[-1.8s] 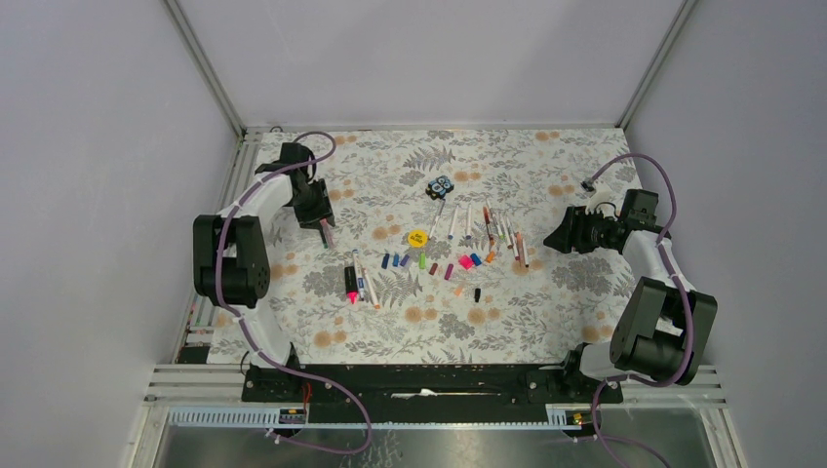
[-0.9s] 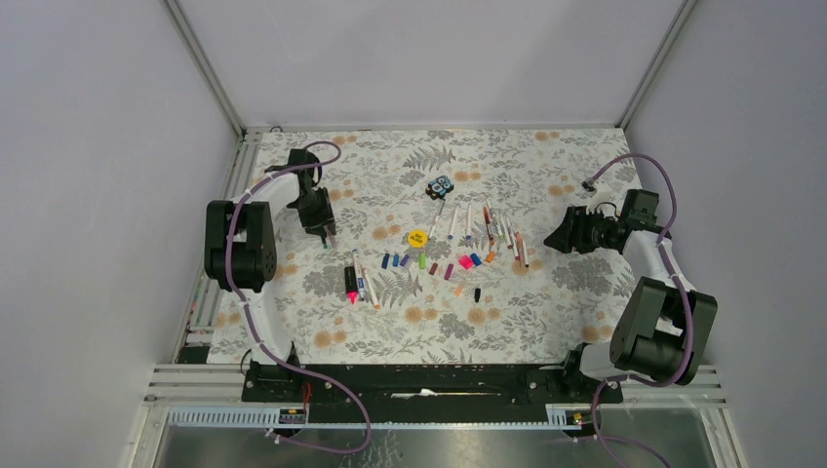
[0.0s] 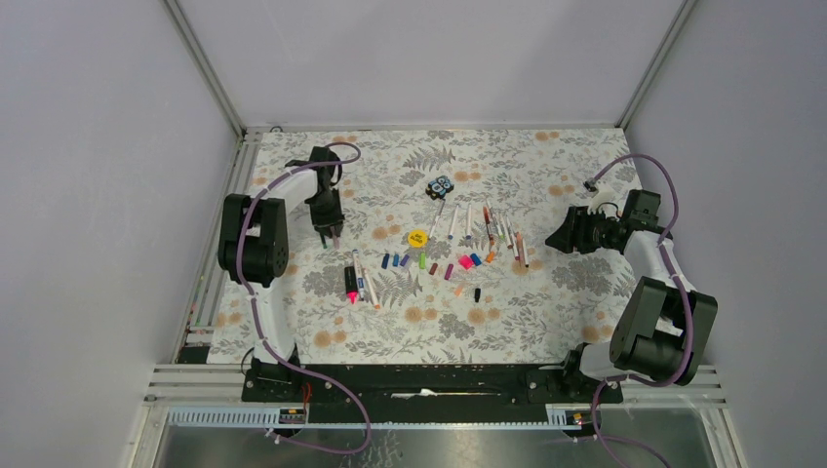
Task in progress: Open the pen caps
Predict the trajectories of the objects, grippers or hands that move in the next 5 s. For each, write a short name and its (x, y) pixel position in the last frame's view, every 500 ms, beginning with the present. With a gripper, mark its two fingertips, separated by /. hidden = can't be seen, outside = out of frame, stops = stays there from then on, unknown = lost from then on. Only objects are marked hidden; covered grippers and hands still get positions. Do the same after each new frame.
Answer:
pink pen: (336, 233) (353, 219) (370, 206) (412, 208) (471, 226) (490, 243) (498, 254) (500, 248) (501, 242) stops
pink pen cap: hidden hidden (376, 185) (410, 193) (470, 210) (491, 227) (500, 240) (501, 233) (501, 227) stops
robot's left gripper: (333, 236)/(339, 235) (338, 234)/(339, 234) (355, 199)/(357, 199) (424, 216)/(425, 216) (478, 237)/(479, 237) (493, 256)/(494, 256) (501, 261)/(501, 262) (503, 263)/(504, 263) (505, 247)/(506, 248) stops
robot's right gripper: (547, 241)/(560, 239) (547, 239)/(561, 236) (536, 242)/(555, 229) (512, 257)/(520, 240) (501, 255)/(506, 242) (501, 242)/(505, 233) (500, 236)/(503, 232) (499, 238)/(499, 237) (499, 218)/(499, 218) stops

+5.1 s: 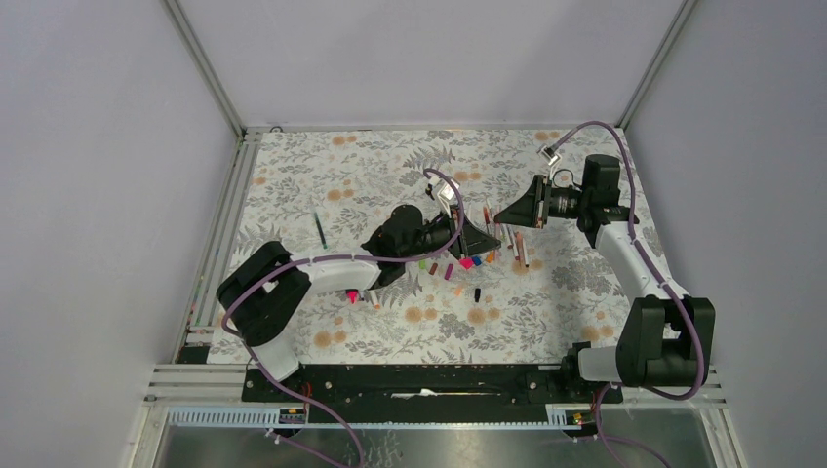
pink pen: (498, 238) (500, 252) (499, 268) (492, 286) (486, 260) (500, 235) (501, 239) stops
pink pen cap: (498, 222) (501, 236) (502, 252) (496, 272) (489, 245) (499, 219) (501, 221) (500, 223) stops
robot's left gripper: (500, 247)/(501, 248) (500, 249)/(501, 249) (504, 288)/(505, 289) (491, 295)/(492, 295) (488, 268)/(489, 268) (502, 241)/(503, 242) (506, 242)/(507, 243) (489, 231)/(503, 233) (457, 189)/(473, 196) (489, 223)/(503, 229) (504, 217)/(510, 221)
robot's right gripper: (495, 215)/(495, 215) (495, 218)/(495, 218) (495, 221)/(497, 216) (500, 235)/(504, 224) (501, 256)/(504, 247) (497, 261)/(498, 255) (493, 259)/(493, 258) (493, 263)/(493, 262) stops

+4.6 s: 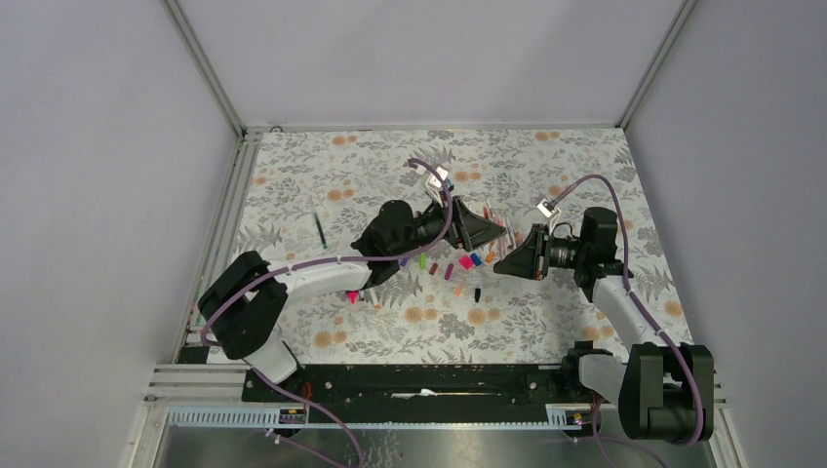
pink pen: (500, 242) (501, 246) (501, 247) (501, 252) (500, 251) (497, 258) (509, 255) (525, 246) (535, 250) stops
pink pen cap: (500, 226) (501, 230) (501, 231) (501, 235) (500, 234) (475, 164) (459, 185) (464, 251) (486, 291) (492, 304) (494, 306)
robot's left gripper: (492, 222)/(505, 228) (505, 218)/(510, 220) (510, 219)/(512, 220) (509, 224)/(510, 225) (506, 219)/(507, 220) (485, 167)/(486, 167) (447, 130)/(448, 130) (460, 245)/(462, 245) (486, 293)/(489, 294) (491, 297)/(494, 298) (489, 295)/(500, 297)
robot's right gripper: (493, 267)/(493, 266) (494, 268)/(494, 267) (494, 269)/(493, 266) (498, 259)/(498, 253) (498, 255)/(498, 255) (494, 259)/(494, 259) (503, 258)/(503, 258) (523, 250)/(523, 250) (533, 255)/(533, 255) (539, 259)/(540, 259) (538, 257)/(540, 257)

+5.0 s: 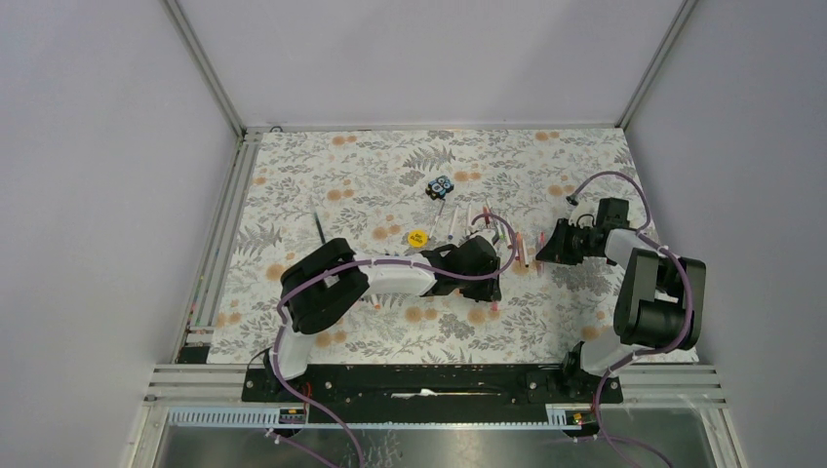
dark green pen: (319, 230) (319, 230) (319, 230) (319, 230) (319, 230) (321, 230) (324, 230) (363, 205) (430, 221) (496, 236) (519, 240)
clear greenish pen cap: (315, 216) (315, 216) (315, 216) hidden hidden hidden hidden (362, 188) (432, 201) (501, 214) (524, 217)
robot's left gripper: (489, 295)/(500, 297) (484, 278)/(496, 282) (384, 233)/(421, 236) (325, 237)/(356, 221) (316, 230)/(338, 218) (318, 236)/(327, 231) (325, 233)/(327, 232) (372, 203)/(373, 203) (470, 228)/(470, 228) (503, 242)/(504, 243) (520, 248)/(521, 249)
robot's right gripper: (538, 257)/(541, 257) (535, 257)/(543, 259) (533, 258)/(545, 260) (534, 259)/(547, 261) (535, 257)/(547, 258) (535, 257)/(548, 258) (537, 251)/(551, 251) (524, 247)/(536, 237) (520, 249)/(524, 240) (522, 235)/(525, 231) (517, 236)/(518, 234)

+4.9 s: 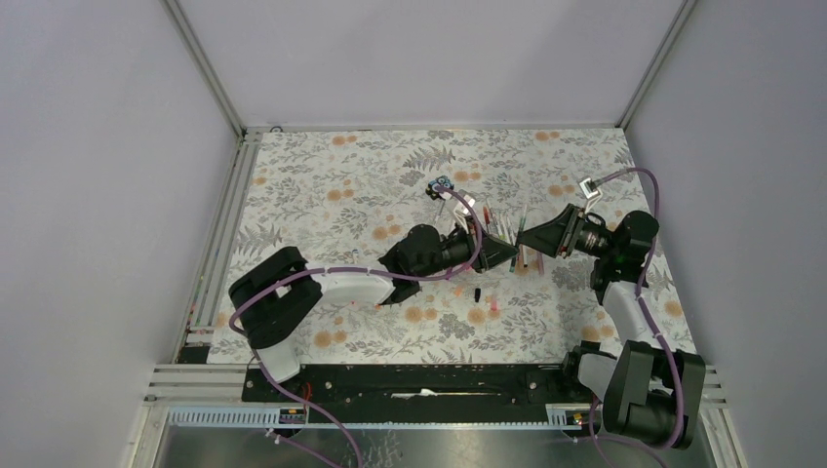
dark green pen: (518, 240) (522, 239) (519, 242) (518, 254) (517, 259) (517, 259) (515, 257) (513, 256) (511, 255) (528, 254) (546, 254)
clear greenish pen cap: (523, 217) (527, 217) (522, 221) (519, 233) (518, 238) (518, 238) (498, 198) (471, 145) (446, 100) hidden hidden
robot's left gripper: (518, 249)/(518, 249) (522, 248)/(523, 249) (514, 243)/(532, 257) (484, 206)/(505, 219) (510, 225)/(528, 232) (526, 231)/(529, 232) (528, 226)/(531, 227) (522, 214)/(525, 215) (458, 99)/(461, 100) (442, 188)/(444, 189) (463, 261)/(465, 262)
robot's right gripper: (517, 236)/(519, 233) (517, 235)/(517, 234) (515, 239)/(515, 239) (513, 250)/(513, 250) (513, 253)/(513, 253) (512, 253)/(512, 253) (511, 255)/(512, 251) (508, 249)/(508, 249) (503, 256)/(503, 256) (536, 241)/(536, 241) (553, 252)/(553, 252)

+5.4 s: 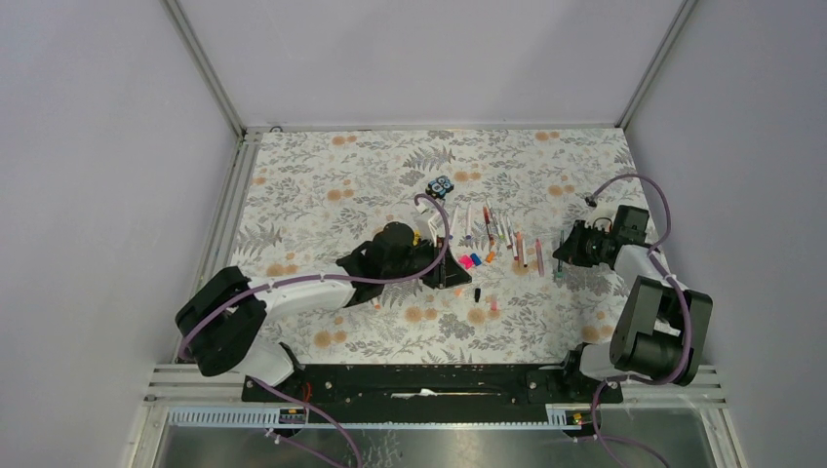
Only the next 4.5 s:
dark green pen: (560, 253) (560, 254) (539, 256) stops
robot's left gripper: (468, 277)/(471, 278) (474, 285)/(477, 286) (477, 289)/(480, 290) (485, 292)/(488, 294) (510, 307)/(513, 309) (511, 309)/(515, 311) (504, 307)/(512, 312) (503, 301)/(514, 307) (443, 244)/(479, 260) (290, 197)/(327, 188)
robot's right gripper: (556, 254)/(557, 254) (556, 255)/(559, 256) (554, 256)/(560, 257) (553, 256)/(560, 258) (553, 256)/(561, 257) (552, 258)/(561, 259) (551, 257)/(560, 259) (550, 258)/(561, 260) (558, 247)/(579, 248) (566, 223)/(599, 215)

